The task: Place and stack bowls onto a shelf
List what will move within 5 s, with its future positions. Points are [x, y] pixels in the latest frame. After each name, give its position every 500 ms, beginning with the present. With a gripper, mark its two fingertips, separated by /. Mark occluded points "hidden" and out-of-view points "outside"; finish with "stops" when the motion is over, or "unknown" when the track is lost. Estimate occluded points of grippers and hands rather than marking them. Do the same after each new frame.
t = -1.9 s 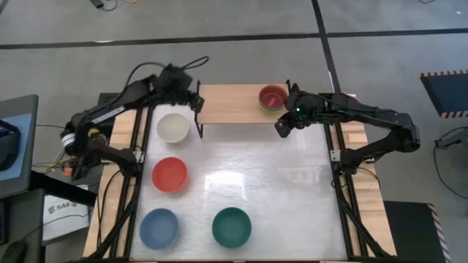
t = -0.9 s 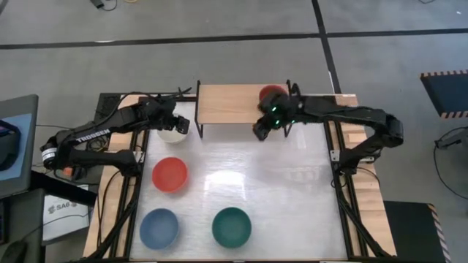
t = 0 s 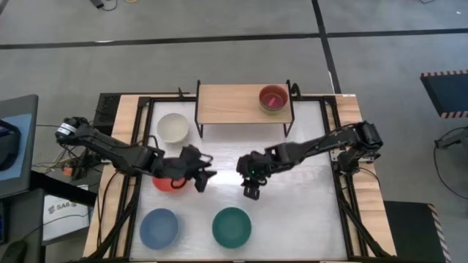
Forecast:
green bowl: [232, 227] [232, 227] [232, 227] [231, 219] [230, 209] [230, 190] [226, 122] [225, 100] [225, 96] stops
robot's left gripper: [213, 165]/[217, 172] [218, 195]/[220, 205] [220, 199]/[222, 209] [221, 193]/[223, 203] [223, 191]/[226, 200] [226, 178]/[226, 178] [220, 107]/[220, 107] [213, 90]/[213, 90] [209, 86]/[212, 87] [183, 80]/[190, 83] [164, 110]/[172, 111]
robot's right gripper: [241, 185]/[243, 178] [249, 208]/[252, 201] [237, 215]/[241, 208] [245, 210]/[245, 210] [240, 192]/[241, 191] [241, 183]/[242, 181] [251, 138]/[258, 128] [259, 110]/[266, 100] [258, 108]/[266, 99] [260, 104]/[269, 96] [261, 106]/[269, 98]

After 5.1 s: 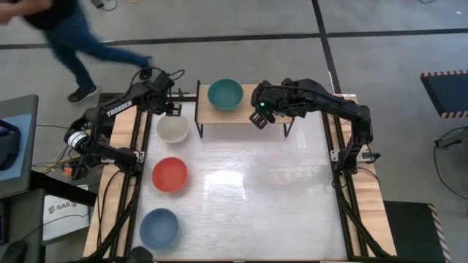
white bowl: [173, 129] [176, 124] [178, 121] [178, 117] [181, 110] [193, 109] [206, 112] [215, 107] [219, 91] [225, 86] [224, 94]
robot's left gripper: [162, 112]/[170, 113] [163, 116]/[168, 117] [167, 118]/[167, 118] [163, 107]/[163, 107] [164, 97]/[164, 97] [186, 95]/[186, 95] [197, 94]/[197, 94] [199, 95]/[199, 95] [182, 96]/[189, 102] [177, 104]/[185, 111] [176, 116]/[184, 122]
robot's right gripper: [261, 106]/[269, 98] [261, 107]/[269, 98] [261, 107]/[269, 99] [255, 103]/[263, 95] [216, 101]/[221, 92] [204, 104]/[210, 94] [215, 102]/[219, 95] [218, 97]/[218, 97] [227, 78]/[228, 77] [235, 77]/[236, 76] [232, 84]/[234, 83]

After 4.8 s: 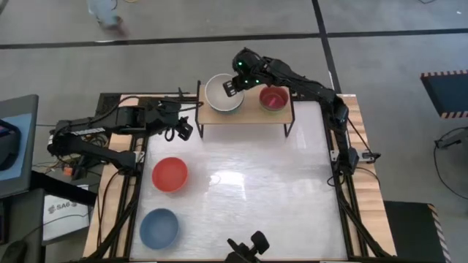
bright red bowl: [170, 175] [170, 175] [171, 177] [173, 179] [175, 179] [174, 178] [179, 172] [189, 152] [199, 120] [206, 113] [213, 112]
robot's left gripper: [180, 110]/[188, 116] [172, 118]/[180, 125] [162, 147]/[167, 152] [160, 161]/[163, 165] [167, 153]/[169, 157] [170, 158]/[174, 165] [170, 161]/[170, 161] [182, 135]/[182, 135] [184, 100]/[184, 100] [198, 93]/[198, 93] [204, 96]/[207, 101]
robot's right gripper: [233, 84]/[234, 84] [231, 86]/[237, 84] [232, 84]/[239, 80] [235, 85]/[241, 80] [235, 86]/[241, 81] [233, 89]/[240, 84] [232, 91]/[239, 86] [220, 105]/[225, 99] [207, 104]/[211, 94] [219, 105]/[224, 97] [225, 97]/[225, 97]

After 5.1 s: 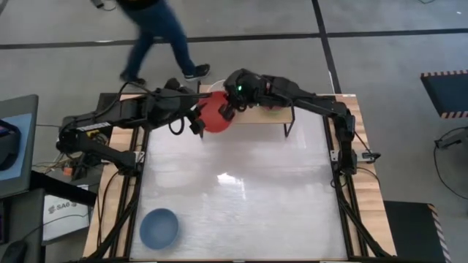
green bowl: [224, 100] [224, 100] [227, 104] [226, 106] [227, 109] [227, 110] [228, 102] stops
white bowl: [224, 96] [224, 96] [227, 101] [226, 103] [227, 105] [227, 107] [228, 99] stops
bright red bowl: [214, 112] [227, 84] [227, 96] [226, 99] [227, 102] [227, 103] [228, 96] stops
robot's left gripper: [202, 95]/[206, 102] [185, 87]/[193, 96] [183, 90]/[191, 98] [184, 101]/[191, 109] [206, 120]/[210, 129] [222, 131]/[225, 140] [222, 121]/[226, 129] [215, 111]/[221, 118] [203, 111]/[208, 119] [166, 185]/[166, 192] [161, 205]/[160, 214]
robot's right gripper: [225, 95]/[226, 95] [239, 78]/[240, 78] [239, 90]/[241, 89] [236, 91]/[239, 90] [236, 94]/[239, 93] [233, 88]/[239, 86] [238, 82]/[244, 80] [237, 87]/[239, 86] [234, 84]/[236, 82] [242, 81]/[244, 79] [240, 86]/[242, 84]

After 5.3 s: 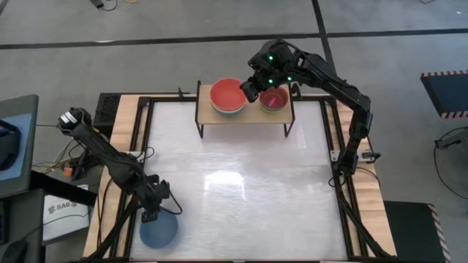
blue bowl: [159, 229] [178, 203] [192, 173] [206, 143] [221, 113] [231, 92] [232, 87] [229, 94] stops
robot's left gripper: [160, 204]/[160, 212] [176, 190]/[176, 190] [188, 123]/[188, 123] [204, 96]/[204, 96] [210, 96]/[210, 96] [202, 80]/[208, 88] [201, 85]/[208, 95] [199, 89]/[206, 98] [194, 93]/[201, 102] [181, 105]/[182, 107] [190, 123]/[190, 123]
robot's right gripper: [240, 88]/[242, 86] [238, 92]/[239, 90] [224, 106]/[226, 99] [220, 108]/[223, 97] [231, 98]/[232, 95] [243, 74]/[244, 74] [244, 80]/[244, 79] [236, 82]/[240, 80] [240, 89]/[245, 85] [238, 101]/[238, 99] [260, 116]/[260, 115]

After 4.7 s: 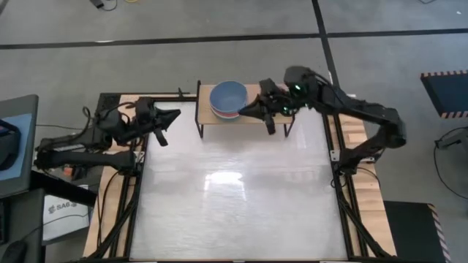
robot's left gripper: [180, 110]/[180, 110] [195, 126]/[195, 126] [191, 128]/[191, 128] [187, 127]/[187, 127] [187, 137]/[187, 137] [182, 136]/[182, 136] [179, 140]/[179, 140] [182, 150]/[182, 150] [184, 150]/[184, 150] [186, 155]/[186, 155] [186, 155]/[186, 155]
robot's right gripper: [238, 111]/[238, 111] [263, 129]/[263, 129] [282, 131]/[282, 130] [288, 140]/[287, 140] [291, 142]/[291, 142] [296, 151]/[296, 150] [299, 148]/[299, 147] [295, 155]/[295, 155] [296, 157]/[296, 157] [294, 159]/[294, 159] [293, 161]/[293, 160]

